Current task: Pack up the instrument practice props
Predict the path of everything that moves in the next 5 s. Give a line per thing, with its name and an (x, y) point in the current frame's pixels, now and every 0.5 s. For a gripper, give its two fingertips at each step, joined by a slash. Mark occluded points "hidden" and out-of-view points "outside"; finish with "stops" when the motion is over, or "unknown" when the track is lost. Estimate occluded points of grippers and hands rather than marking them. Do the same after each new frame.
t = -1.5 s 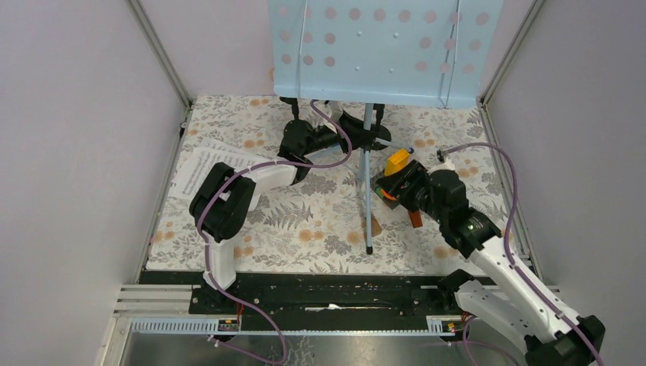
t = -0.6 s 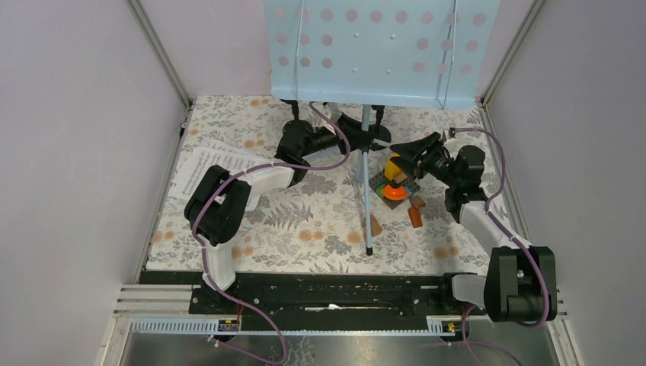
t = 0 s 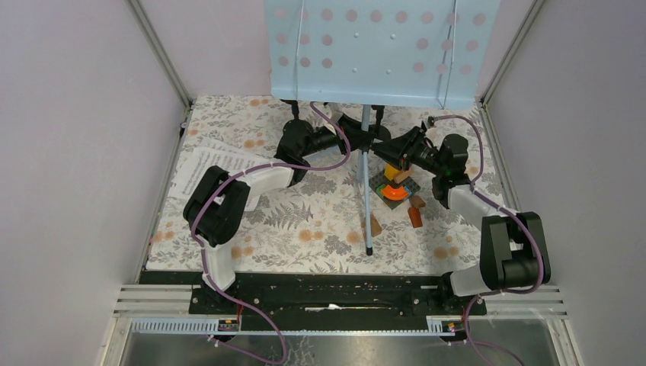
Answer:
robot's right gripper: (375, 145)/(375, 150) (372, 145)/(372, 147) (369, 147)/(370, 146) (367, 150)/(370, 147) (370, 155)/(370, 152) (367, 173)/(375, 155) (394, 181)/(419, 181) (395, 156)/(412, 169) (382, 144)/(385, 156) (375, 146)/(376, 152) (372, 148)/(373, 150)

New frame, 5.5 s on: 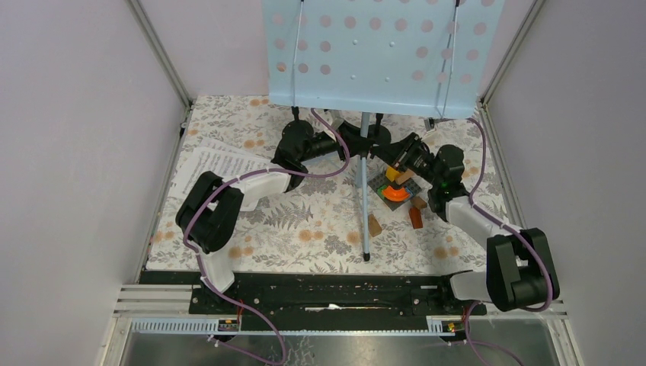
robot's right gripper: (370, 149)/(371, 150) (369, 152)/(371, 151) (372, 165)/(373, 162) (373, 171)/(374, 164) (378, 179)/(403, 160) (393, 170)/(419, 178) (386, 163)/(397, 178) (387, 162)/(389, 175) (381, 161)/(382, 168) (378, 161)/(379, 166) (377, 159)/(377, 160)

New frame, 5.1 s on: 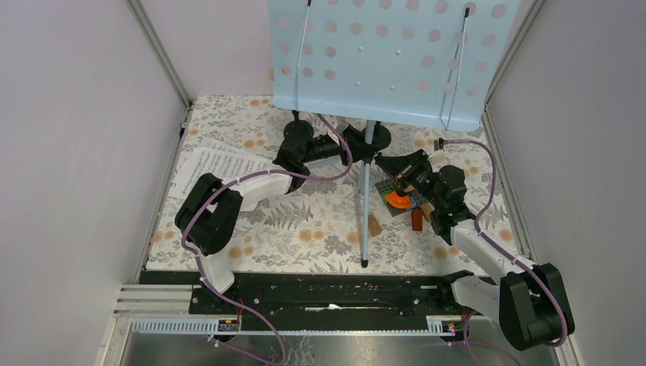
light blue perforated music stand: (386, 78) (383, 77) (384, 77) (390, 79) (392, 80) (392, 80) (392, 80) (390, 79) (367, 80) (330, 82) (328, 74)
robot's left gripper: (379, 143)/(380, 148) (378, 141)/(379, 146) (378, 141)/(379, 146) (382, 144)/(384, 149) (375, 143)/(383, 165) (354, 145)/(364, 170) (343, 147)/(351, 168) (347, 157)/(351, 165) (340, 169)/(342, 173) (335, 175)/(337, 179) (329, 175)/(331, 179)
robot's right gripper: (377, 159)/(377, 159) (375, 157)/(375, 157) (377, 156)/(377, 156) (385, 162)/(386, 157) (401, 170)/(423, 160) (384, 186)/(403, 182) (366, 188)/(381, 184) (361, 185)/(365, 183) (363, 187)/(366, 184) (361, 180)/(364, 177) (354, 178)/(358, 175)

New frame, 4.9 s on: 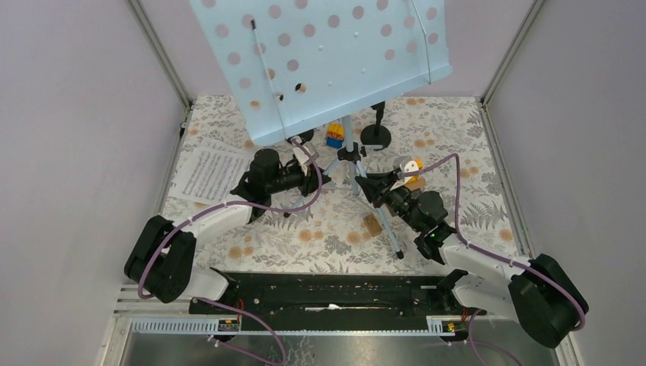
light blue perforated music stand: (326, 74) (332, 74) (313, 80) (312, 80) (314, 79) (319, 78) (416, 101) (322, 69) (338, 73) stops
robot's left gripper: (330, 174)/(332, 178) (326, 163)/(334, 175) (319, 153)/(335, 176) (315, 148)/(331, 176) (325, 130)/(345, 149) (340, 120)/(359, 139) (366, 131)/(374, 145) (347, 123)/(350, 126) (357, 132)/(362, 144) (344, 132)/(358, 151) (349, 120)/(363, 131)
robot's right gripper: (355, 177)/(359, 174) (344, 179)/(347, 177) (329, 186)/(332, 184) (324, 203)/(339, 194) (330, 217)/(344, 207) (318, 229)/(331, 218) (295, 234)/(308, 222) (308, 228)/(325, 215) (333, 231)/(353, 216) (353, 219)/(373, 208) (342, 223)/(351, 217)

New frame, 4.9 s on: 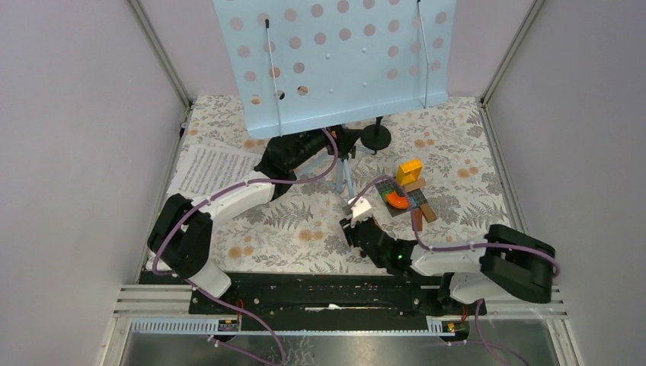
light blue perforated music stand: (338, 73) (343, 74) (330, 71) (324, 70) (320, 70) (316, 69) (315, 69) (317, 70) stops
robot's left gripper: (348, 118)/(363, 130) (347, 117)/(361, 128) (338, 116)/(354, 128) (338, 122)/(342, 125) (335, 123)/(339, 126) (333, 123)/(337, 127) (332, 123)/(335, 126) (336, 127)/(339, 131) (338, 129)/(341, 133) (323, 122)/(340, 140) (305, 136)/(324, 156)
robot's right gripper: (343, 223)/(354, 217) (325, 218)/(336, 213) (315, 231)/(336, 218) (350, 199)/(371, 194) (343, 168)/(352, 172) (330, 143)/(335, 147) (328, 143)/(328, 143) (329, 150)/(329, 150) (331, 156)/(331, 152) (341, 191)/(354, 169) (339, 205)/(356, 195)

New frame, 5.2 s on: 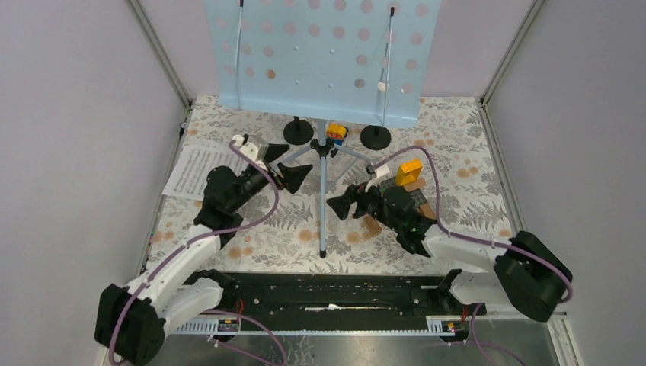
light blue perforated music stand: (321, 73) (322, 73) (352, 78) (383, 86) (365, 86) (355, 88) (355, 89) (351, 87) (327, 91) (322, 97) (353, 95)
robot's left gripper: (290, 146)/(311, 163) (273, 161)/(299, 168) (308, 156)/(325, 170) (336, 155)/(345, 169) (345, 171)/(347, 175) (342, 173)/(344, 177) (336, 181)/(347, 203) (340, 182)/(355, 204) (351, 186)/(367, 209) (358, 192)/(373, 216) (359, 196)/(375, 220)
robot's right gripper: (328, 199)/(345, 191) (313, 172)/(318, 170) (332, 173)/(335, 172) (350, 180)/(354, 178) (351, 179)/(354, 176) (358, 184)/(383, 170) (349, 176)/(376, 162) (338, 168)/(365, 154) (338, 160)/(364, 148) (334, 160)/(352, 150) (361, 156)/(380, 153)

